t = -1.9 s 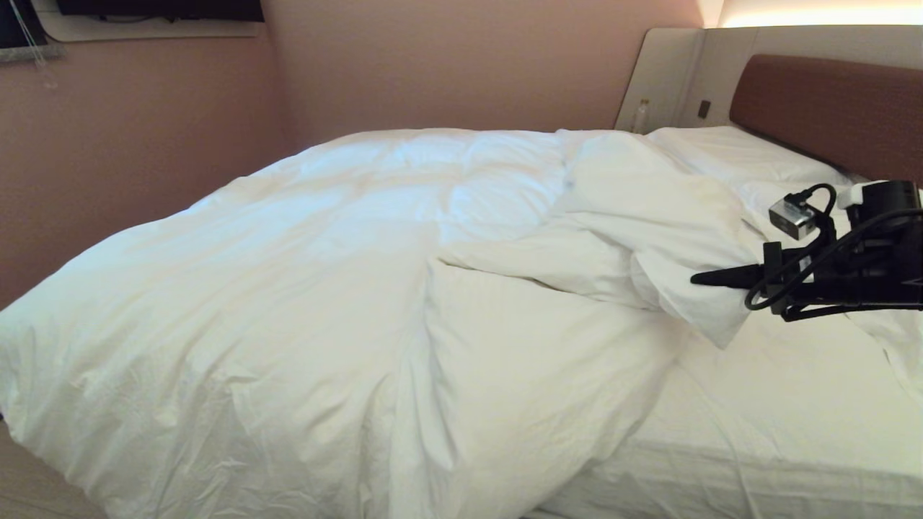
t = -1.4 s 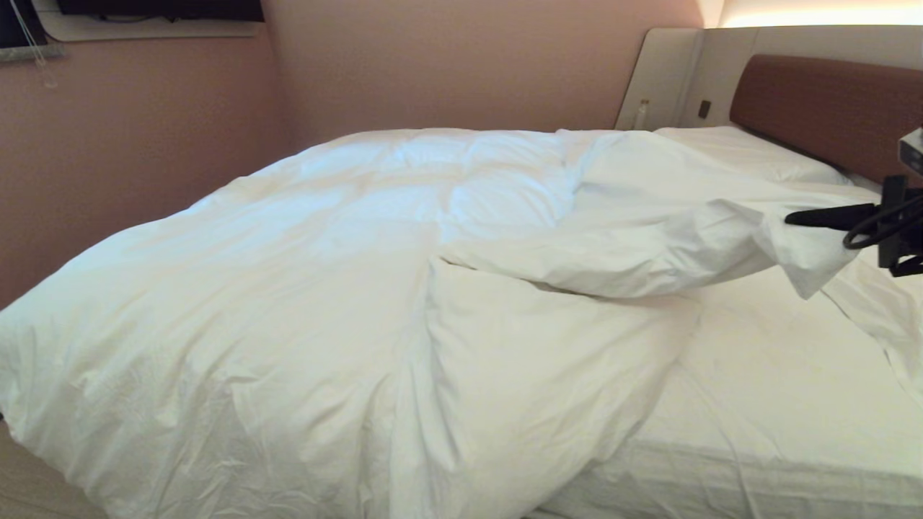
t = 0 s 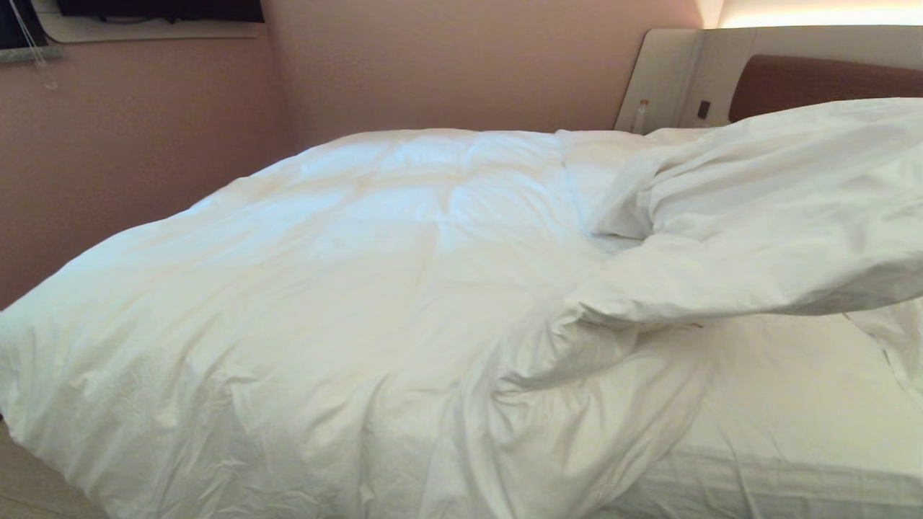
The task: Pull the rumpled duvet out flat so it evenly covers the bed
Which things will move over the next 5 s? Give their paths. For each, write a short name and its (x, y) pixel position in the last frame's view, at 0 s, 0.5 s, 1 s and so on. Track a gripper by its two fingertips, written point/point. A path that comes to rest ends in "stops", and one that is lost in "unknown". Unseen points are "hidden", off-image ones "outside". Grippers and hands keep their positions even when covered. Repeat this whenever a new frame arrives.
white duvet: (441, 311) (454, 316) (469, 325) (479, 332) (478, 334) stops

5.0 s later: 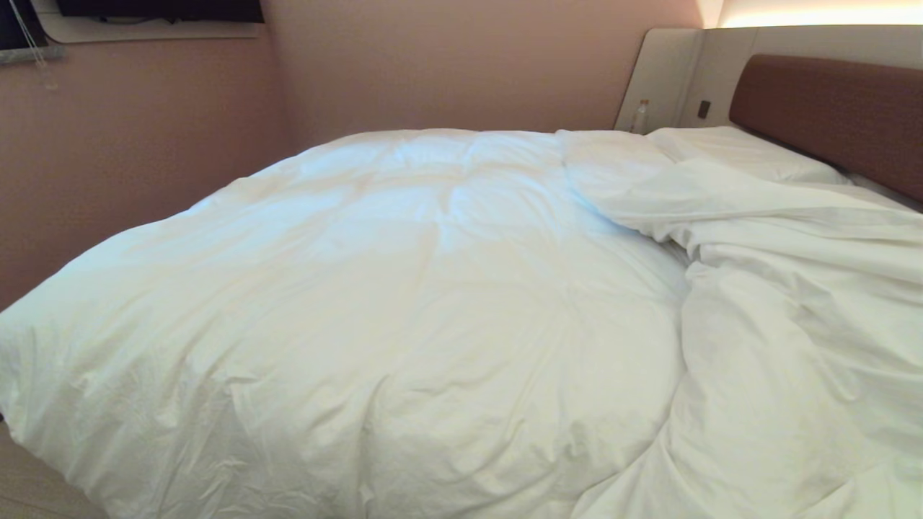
robot's right gripper: outside outside outside outside outside outside (897, 415)/(898, 415) (866, 461)/(867, 461) (823, 476)/(823, 476) (804, 488)/(804, 488) (794, 496)/(795, 495)

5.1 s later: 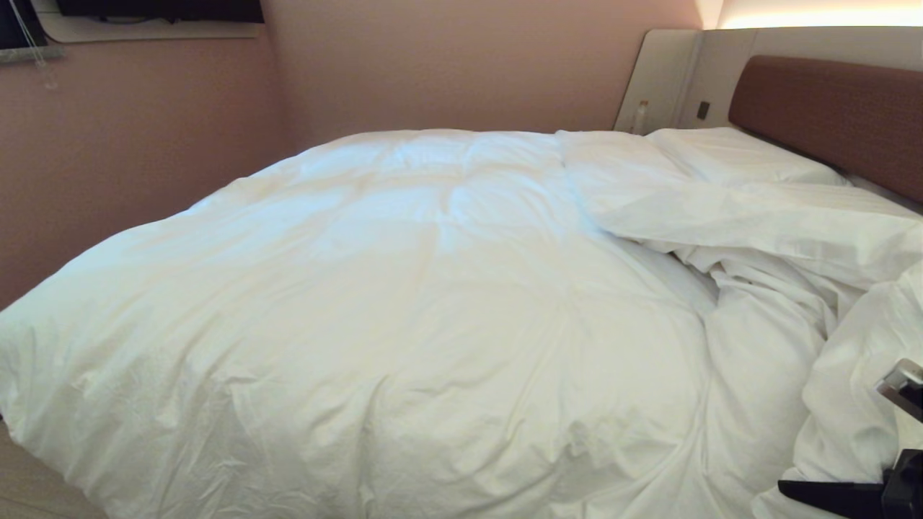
robot's right gripper: (794, 496)/(795, 495) (794, 495)/(794, 495) (791, 497)/(791, 497) (781, 511)/(782, 511) outside outside outside/(655, 514) outside/(702, 505) (697, 507)/(772, 479) outside outside

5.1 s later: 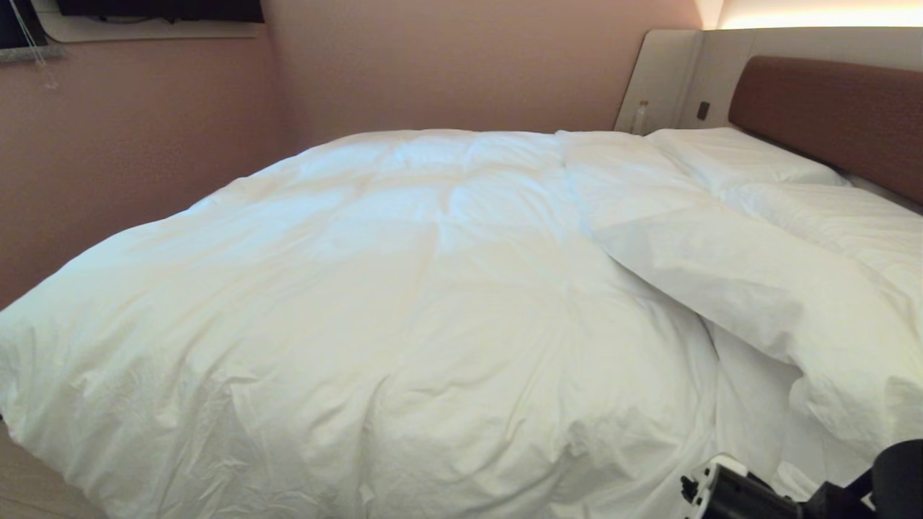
white duvet: (463, 343) (463, 343) (463, 343) (463, 343) (463, 343) (463, 343) (463, 343) (463, 343) (457, 340) (446, 335) (446, 334)
robot's right gripper: outside outside outside/(788, 508) outside/(819, 515) outside/(835, 511) (701, 465)/(821, 435) (777, 324)/(848, 323) (888, 289)/(889, 289) (918, 338)/(918, 338) outside outside

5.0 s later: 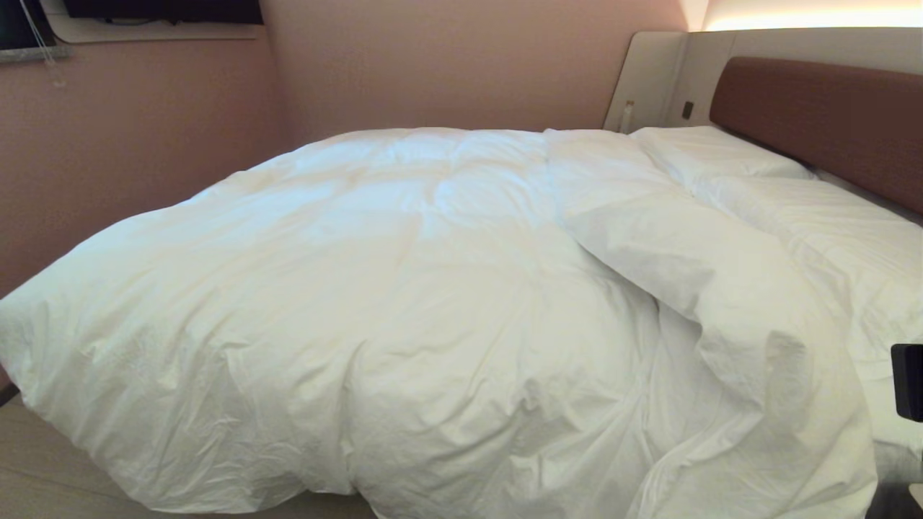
white duvet: (446, 334) (449, 334) (460, 334) (458, 325) (454, 310) stops
robot's right gripper: outside outside outside outside (922, 398)/(922, 398) (828, 332)/(828, 332) (774, 266)/(775, 266) (739, 285)/(789, 283) (712, 305)/(785, 289) (692, 296)/(766, 271) (698, 286)/(773, 260)

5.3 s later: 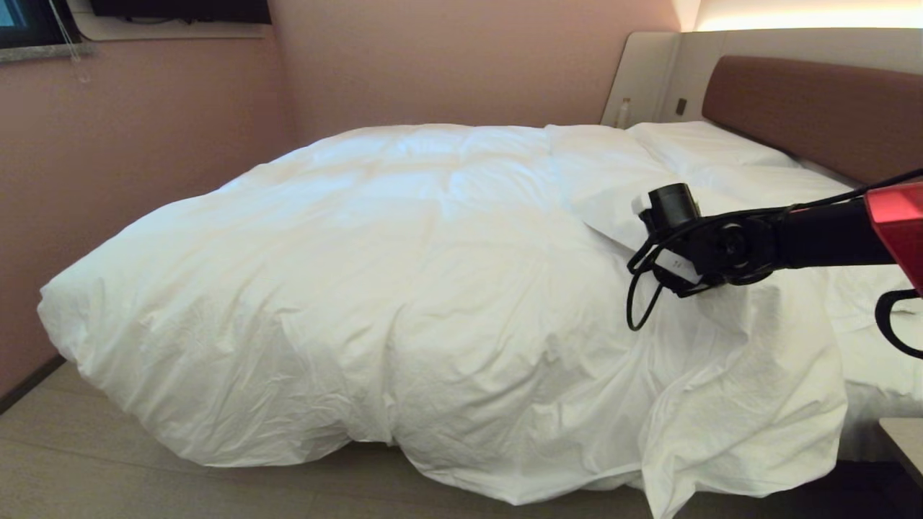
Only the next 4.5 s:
robot's right gripper: (710, 279)/(786, 251) (724, 289)/(799, 262) (726, 288)/(796, 262) (759, 276)/(760, 275) (766, 266)/(768, 266) (739, 249)/(741, 248) (676, 255)/(677, 254) (636, 312)/(637, 312) (620, 348)/(640, 336) (609, 331)/(663, 304)

